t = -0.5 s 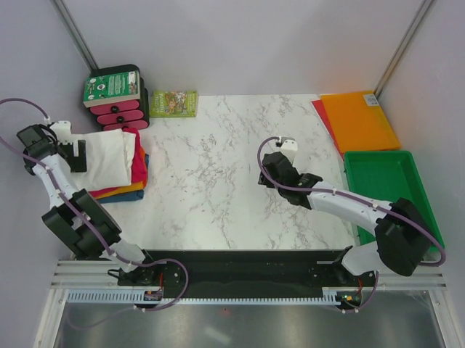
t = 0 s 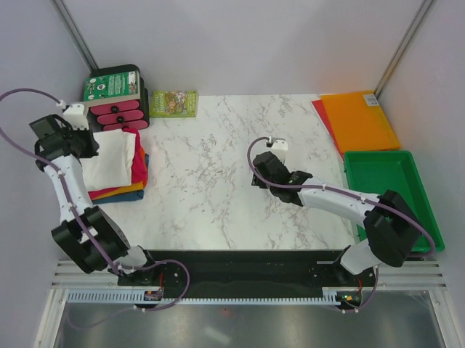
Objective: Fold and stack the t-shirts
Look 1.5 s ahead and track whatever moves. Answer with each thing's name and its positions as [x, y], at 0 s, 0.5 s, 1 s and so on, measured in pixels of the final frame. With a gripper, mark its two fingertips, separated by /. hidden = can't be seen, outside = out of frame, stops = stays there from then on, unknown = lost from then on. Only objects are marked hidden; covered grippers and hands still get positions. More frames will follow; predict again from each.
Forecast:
robot's left gripper: [98, 145]/[98, 145] [127, 162]/[127, 162] [113, 145]/[125, 145] [97, 156]/[108, 154]

